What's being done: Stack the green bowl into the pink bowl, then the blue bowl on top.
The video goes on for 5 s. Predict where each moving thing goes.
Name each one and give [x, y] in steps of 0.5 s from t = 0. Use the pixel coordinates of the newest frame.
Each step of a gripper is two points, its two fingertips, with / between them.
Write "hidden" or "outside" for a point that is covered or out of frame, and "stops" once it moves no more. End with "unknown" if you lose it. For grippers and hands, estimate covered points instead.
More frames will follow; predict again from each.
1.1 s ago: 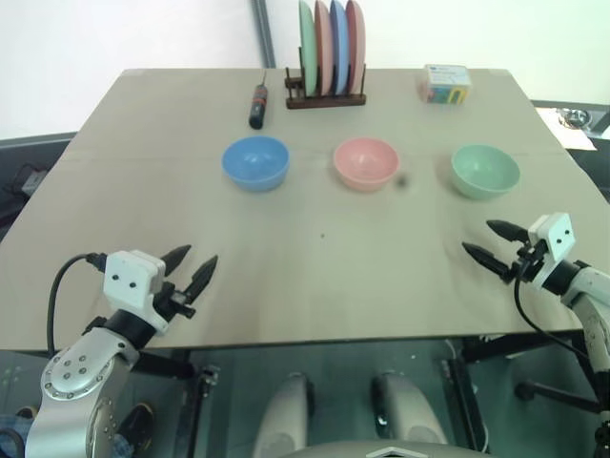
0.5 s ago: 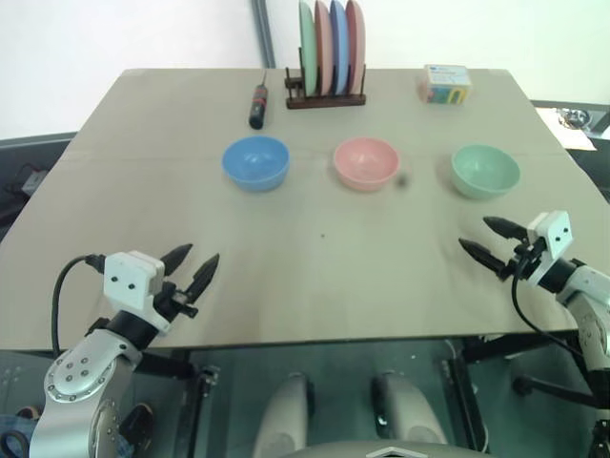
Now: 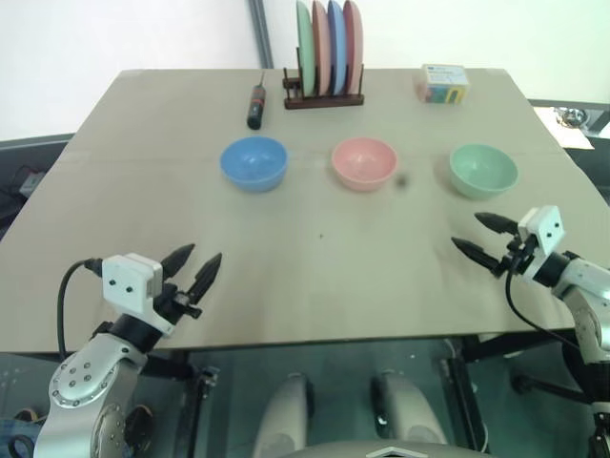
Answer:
pink bowl: [366, 164] [366, 164] [366, 160] [369, 156] [369, 161] [364, 196] [364, 211] stops
green bowl: [485, 172] [485, 172] [485, 172] [485, 172] [485, 172] [485, 172] [485, 172] [485, 171] [474, 170] [417, 168] [369, 197]
left gripper: [195, 243]/[222, 253] [207, 241]/[232, 254] [205, 255]/[232, 267] [202, 255]/[231, 267] [203, 253]/[232, 265] [215, 243]/[241, 257] [227, 238]/[251, 255] [254, 220]/[277, 241] [276, 206]/[297, 231] [272, 209]/[293, 233] [269, 211]/[291, 236]
right gripper: [474, 214]/[451, 238] [400, 163]/[390, 199] [353, 176]/[356, 210] [361, 171]/[357, 196] [364, 182]/[362, 197] [368, 218]/[370, 236] [363, 215]/[378, 258] [420, 193]/[420, 223] [456, 177]/[444, 197] [408, 184]/[398, 201] [356, 206]/[356, 222]

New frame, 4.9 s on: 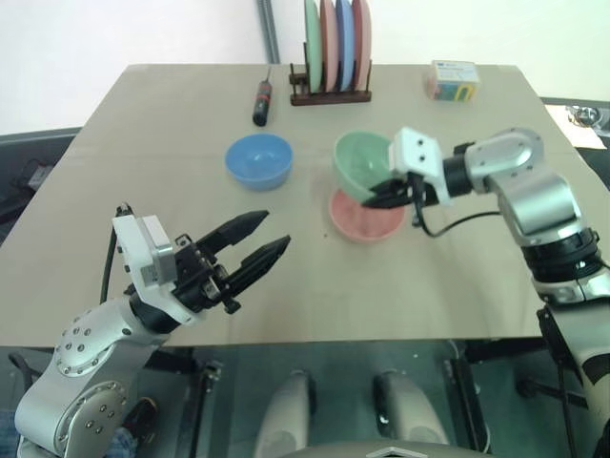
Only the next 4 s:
green bowl: [371, 167] [369, 199] [369, 203] stops
blue bowl: [255, 163] [256, 162] [256, 160] [256, 157] [305, 134] [366, 106] [373, 151] [367, 191] [366, 199]
left gripper: [269, 212]/[291, 236] [268, 196]/[287, 220] [266, 178]/[282, 200] [265, 159]/[276, 179] [307, 156]/[317, 173] [353, 141]/[364, 159] [325, 153]/[336, 178] [276, 150]/[291, 182] [216, 224]/[239, 250]
right gripper: [369, 189]/[361, 205] [387, 190]/[384, 212] [427, 169]/[419, 198] [467, 149]/[454, 185] [468, 147]/[454, 184] [464, 148]/[450, 186] [474, 160]/[459, 196] [486, 179]/[471, 212] [503, 208]/[491, 238]

